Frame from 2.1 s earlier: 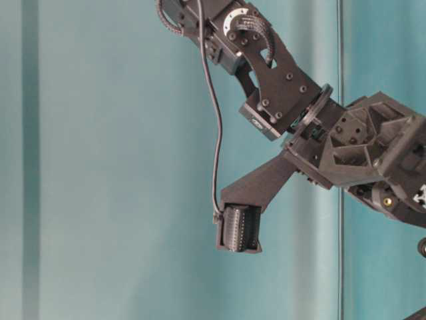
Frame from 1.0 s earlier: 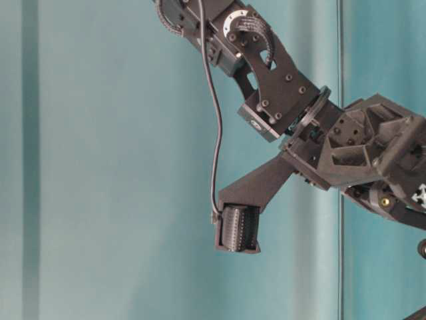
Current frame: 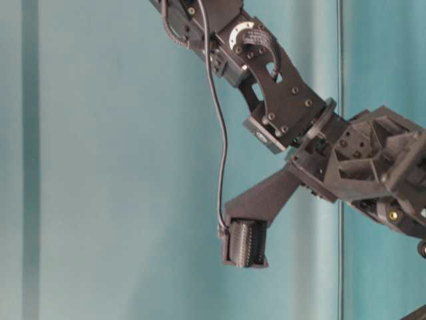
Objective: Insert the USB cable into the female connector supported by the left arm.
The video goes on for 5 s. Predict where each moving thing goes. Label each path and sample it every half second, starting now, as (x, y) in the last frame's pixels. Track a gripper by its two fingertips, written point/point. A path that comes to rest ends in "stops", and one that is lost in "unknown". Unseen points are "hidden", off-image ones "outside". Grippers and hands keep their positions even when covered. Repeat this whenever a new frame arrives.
small dark metal ring: (425, 249) (425, 250) (425, 240) (425, 234) stops
black robot gripper: outside outside outside outside outside (342, 42)/(331, 47) (309, 1)/(302, 3) outside outside outside outside

